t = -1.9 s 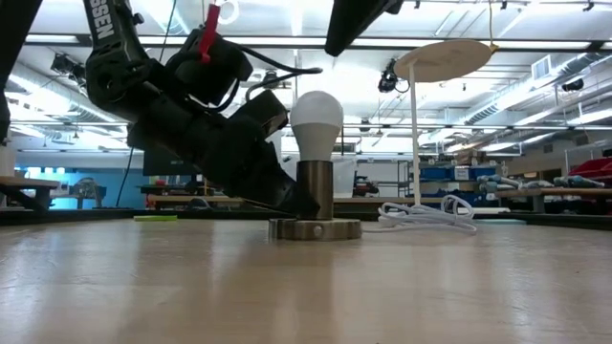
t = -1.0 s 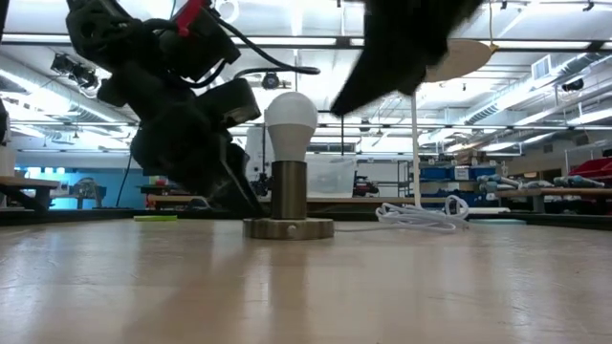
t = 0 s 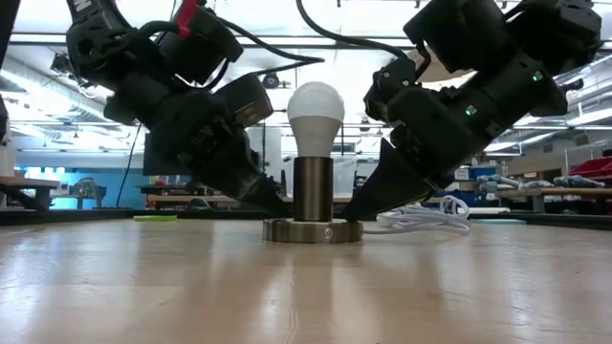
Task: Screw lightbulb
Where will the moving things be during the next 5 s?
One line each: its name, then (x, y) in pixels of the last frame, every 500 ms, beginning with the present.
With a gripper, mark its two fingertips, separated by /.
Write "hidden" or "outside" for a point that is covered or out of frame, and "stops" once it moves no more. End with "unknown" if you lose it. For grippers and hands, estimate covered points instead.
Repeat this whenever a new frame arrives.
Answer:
white lightbulb: (316, 118) (333, 119) stops
metal lamp base with socket: (313, 204) (332, 204) stops
robot's left gripper: (287, 213)/(284, 210) (258, 166)/(252, 158) (271, 63)/(262, 44) (262, 26)/(253, 2) (247, 59)/(237, 37) (246, 72)/(237, 54) (244, 79)/(235, 63) (244, 99)/(237, 88) (238, 137)/(238, 136) (280, 170)/(280, 170) (312, 197)/(312, 197)
robot's right gripper: (350, 221)/(350, 222) (367, 192)/(367, 192) (400, 90)/(399, 90) (407, 90)/(407, 90) (408, 92)/(408, 93) (401, 92)/(400, 94) (390, 84)/(389, 86) (381, 75)/(380, 76) (380, 83)/(380, 84) (381, 67)/(383, 89) (344, 122)/(361, 144)

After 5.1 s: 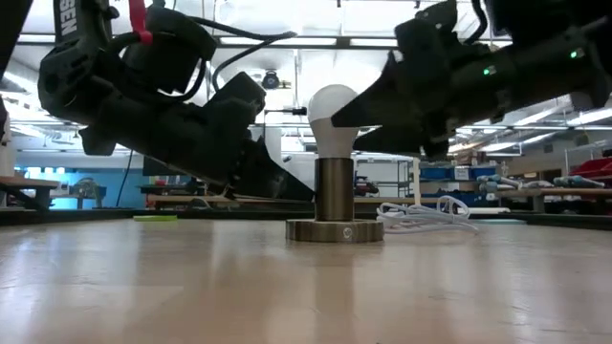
white lightbulb: (336, 119) (337, 121) (333, 118) (331, 115) (329, 115) (329, 117) (324, 120) (319, 125) (313, 130) (313, 130) (318, 129)
metal lamp base with socket: (335, 204) (335, 204) (337, 201) (335, 198) (337, 196) (345, 199) (324, 202) (317, 204) (312, 204) (311, 204) (317, 204)
robot's left gripper: (312, 198)/(312, 198) (310, 202)/(310, 202) (304, 215)/(304, 215) (295, 212)/(295, 212) (300, 184)/(300, 184) (329, 216)/(329, 216) (301, 210)/(301, 210) (295, 215)/(298, 212) (289, 214)/(299, 212) (285, 191)/(298, 191) (306, 195)/(318, 192)
robot's right gripper: (335, 120)/(354, 143) (325, 117)/(344, 139) stops

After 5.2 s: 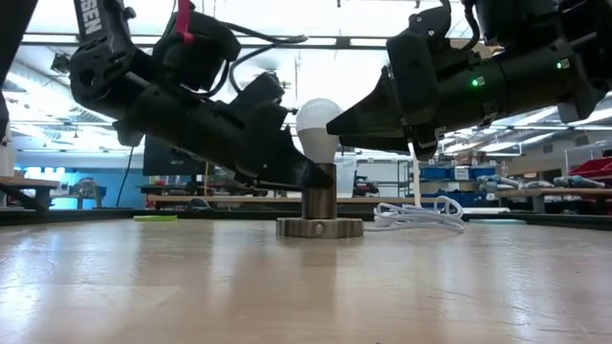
white lightbulb: (320, 129) (320, 128) (315, 57) (313, 42) (312, 29) (311, 26) (309, 19) (305, 9) (311, 13) (313, 52) (315, 83)
metal lamp base with socket: (319, 204) (318, 204) (321, 137) (324, 122) (327, 111) (328, 109) (329, 103) (323, 95) (317, 97) (304, 140) (295, 173)
coiled white power cord: (419, 214) (419, 214) (421, 211) (423, 210) (425, 208) (426, 208) (434, 209) (449, 210) (462, 212) (461, 216) (459, 219)
robot's left gripper: (318, 189)/(331, 186) (319, 190)/(326, 190) (320, 127)/(325, 121) (322, 104)/(327, 93) (323, 99)/(328, 88) (324, 96)/(328, 84) (326, 92)/(327, 78) (321, 79)/(313, 63) (322, 77)/(313, 60) (303, 141)/(298, 134) (304, 153)/(302, 152)
robot's right gripper: (329, 128)/(341, 139) (329, 125)/(342, 137) (333, 68)/(351, 93) (308, 25)/(331, 51) (304, 33)/(326, 56) (301, 37)/(321, 57) (304, 31)/(319, 50) (300, 20)/(308, 41) (311, 10)/(317, 33) outside/(340, 35) (328, 24)/(333, 53)

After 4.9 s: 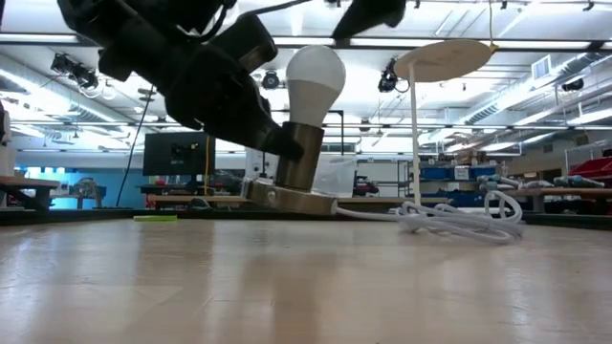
white lightbulb: (315, 84) (319, 79) (323, 74) (327, 72) (332, 70) (328, 68) (327, 73) (327, 79) (328, 81) (330, 82) (329, 76)
metal lamp base with socket: (294, 174) (298, 167) (303, 161) (303, 161) (302, 160) (301, 160) (298, 164) stops
robot's left gripper: (302, 155)/(299, 155) (306, 150)/(305, 150) (311, 143)/(310, 141) (310, 143)/(309, 141) (311, 142)/(309, 140) (310, 143)/(307, 141) (309, 146)/(306, 144) (307, 148)/(304, 146) (305, 151)/(302, 149) (305, 150)/(302, 149) (312, 138)/(309, 134)
robot's right gripper: (329, 3)/(335, 39) (311, 50)/(314, 73) (315, 72)/(317, 90) (324, 79)/(320, 92) (347, 88)/(314, 84) (339, 70)/(319, 69) (310, 29)/(338, 64) (301, 66)/(336, 92) (308, 79)/(333, 97) (327, 81)/(323, 93) (330, 45)/(319, 59)

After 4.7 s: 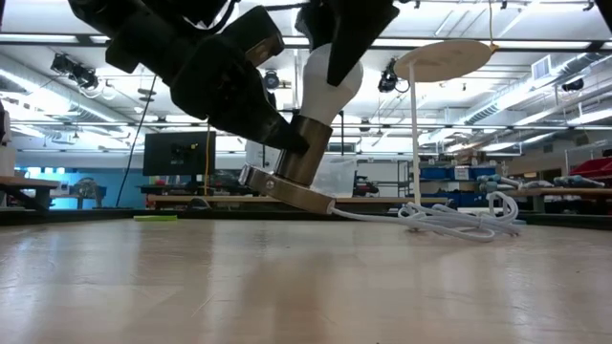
white lightbulb: (332, 82) (328, 72) (327, 72) (329, 76) (330, 75) (330, 73) (331, 71) stops
robot's left gripper: (306, 150)/(303, 148) (314, 135)/(312, 132) (307, 149)/(303, 147) (308, 147)/(306, 144) (309, 144)/(308, 141) (308, 145)/(306, 143) (309, 143)/(306, 140) (307, 146)/(304, 143) (309, 143)/(306, 140) stops
robot's right gripper: (337, 83)/(318, 89) (322, 33)/(333, 53) (326, 14)/(333, 47) (307, 43)/(345, 73) (305, 63)/(340, 88) (317, 67)/(332, 85) (300, 46)/(323, 76) (319, 47)/(318, 69) (325, 70)/(316, 82) (332, 75)/(318, 82) (352, 83)/(311, 74)

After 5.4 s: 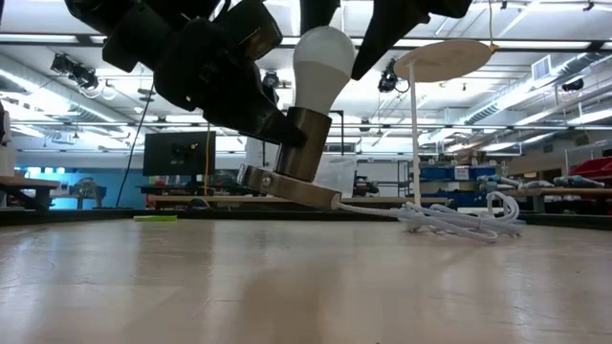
white lightbulb: (323, 69) (327, 67) (326, 70) (326, 72) (327, 72) (329, 71) (333, 68) (336, 66) (338, 65) (339, 62) (343, 57)
metal lamp base with socket: (295, 164) (296, 162) (295, 165) (293, 167) (294, 167) (296, 164) (300, 158) (303, 154) (304, 152) (306, 149) (309, 144)
robot's left gripper: (307, 144)/(302, 141) (308, 143)/(303, 140) (306, 146)/(301, 143) (305, 147)/(301, 144) (308, 144)/(303, 141) (309, 142)/(306, 140) (312, 138)/(310, 136) (312, 138)/(312, 134) (315, 133)/(314, 129) (314, 134)/(314, 130) (318, 128)/(318, 123)
robot's right gripper: (356, 78)/(307, 59) (377, 61)/(344, 59) (371, 20)/(364, 38) (407, 96)/(399, 103) outside/(364, 19) outside/(363, 39) (335, 19)/(357, 64) (315, 35)/(334, 78) (310, 50)/(326, 85) (324, 65)/(333, 86) (337, 57)/(326, 72)

